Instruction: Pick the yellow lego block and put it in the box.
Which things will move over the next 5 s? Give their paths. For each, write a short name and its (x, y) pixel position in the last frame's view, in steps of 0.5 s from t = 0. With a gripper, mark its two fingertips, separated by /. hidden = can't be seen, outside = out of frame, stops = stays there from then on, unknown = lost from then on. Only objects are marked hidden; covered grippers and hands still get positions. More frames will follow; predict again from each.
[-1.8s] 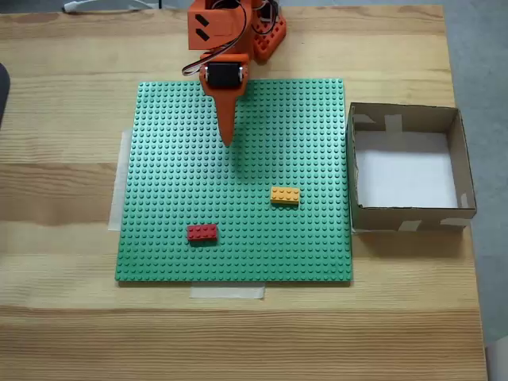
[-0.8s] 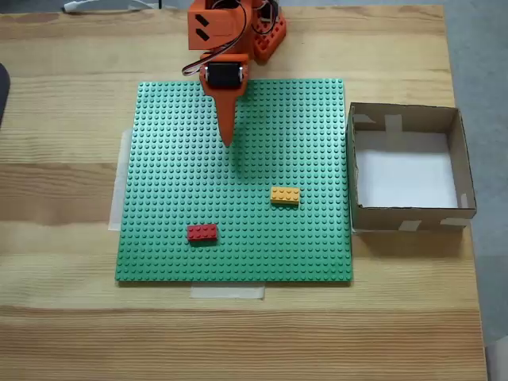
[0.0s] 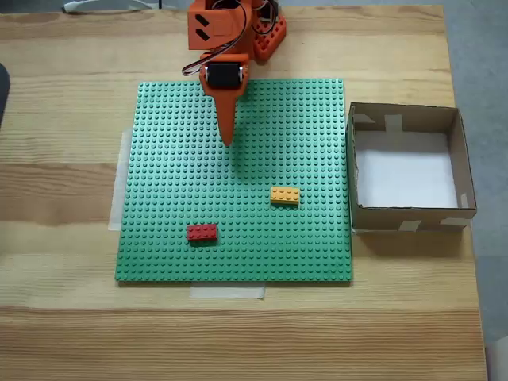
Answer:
orange robot gripper: (227, 145)/(227, 142) (227, 145)/(227, 142) (227, 145)/(227, 142) (227, 145)/(227, 142) (227, 145)/(227, 142) (227, 145)/(227, 142) (227, 145)/(227, 142) (227, 144)/(227, 141) (228, 139)/(228, 136) (229, 134)/(229, 131) (233, 139)/(233, 131)

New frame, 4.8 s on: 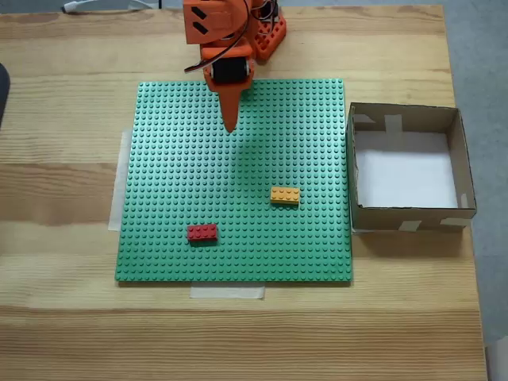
yellow lego block: (285, 195) (285, 195) (285, 195) (285, 195) (285, 195) (285, 195) (285, 195) (285, 196) (285, 196) (294, 183) (318, 150)
orange robot gripper: (230, 131)/(230, 128) (238, 150)/(237, 135) (246, 170)/(243, 143) (263, 180)/(258, 153) (273, 194)/(269, 167) (276, 201)/(273, 173) (279, 208)/(276, 180) (282, 211)/(279, 184) (285, 214)/(283, 188) (294, 192)/(293, 177) (319, 158)/(316, 144)

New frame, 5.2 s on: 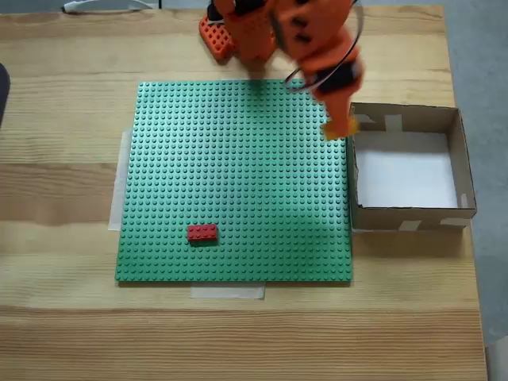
yellow lego block: (341, 128) (414, 117) (411, 153) (408, 174) (407, 179) (409, 186) stops
orange robot gripper: (342, 136)/(337, 123) (421, 122)/(410, 112) (418, 159)/(407, 148) (414, 181)/(404, 170) (415, 183)/(402, 167) (415, 176)/(398, 159) (405, 156)/(390, 146) (333, 152)/(324, 144) (261, 148)/(258, 142) (229, 149)/(229, 145) (227, 150)/(227, 147)

